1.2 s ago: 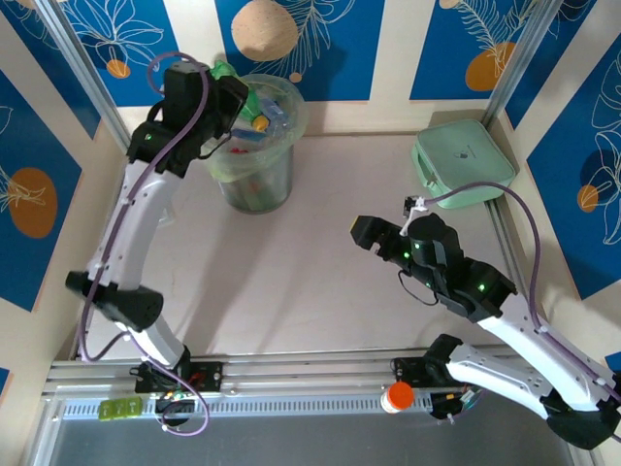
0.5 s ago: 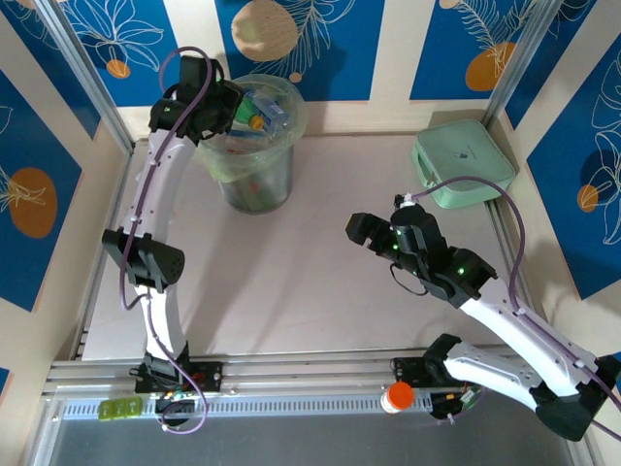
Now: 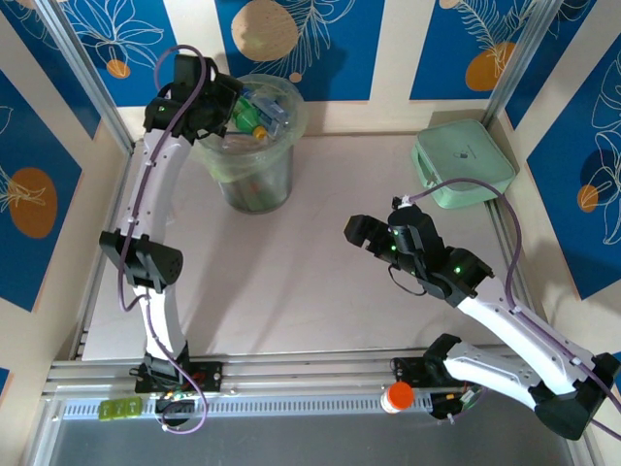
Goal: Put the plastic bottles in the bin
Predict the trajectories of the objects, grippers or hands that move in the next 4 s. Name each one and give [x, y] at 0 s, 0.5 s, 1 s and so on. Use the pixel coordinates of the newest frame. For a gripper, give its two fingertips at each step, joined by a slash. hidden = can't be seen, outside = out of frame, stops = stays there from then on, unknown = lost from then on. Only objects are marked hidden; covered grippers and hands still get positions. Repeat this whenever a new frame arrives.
left gripper: [204, 110]/[240, 91] [190, 80]/[238, 68] [206, 80]/[254, 73] [204, 69]/[253, 65] [179, 124]/[224, 129] [169, 196]/[217, 198] [167, 237]/[217, 235] [169, 231]/[219, 230] [171, 226]/[221, 225]
right gripper: [346, 227]/[388, 230] [345, 231]/[386, 232] [346, 235]/[386, 234] [343, 224]/[390, 219] [353, 228]/[393, 210] [377, 227]/[420, 216] [392, 225]/[438, 220] [391, 221]/[436, 215] [389, 218]/[433, 210]

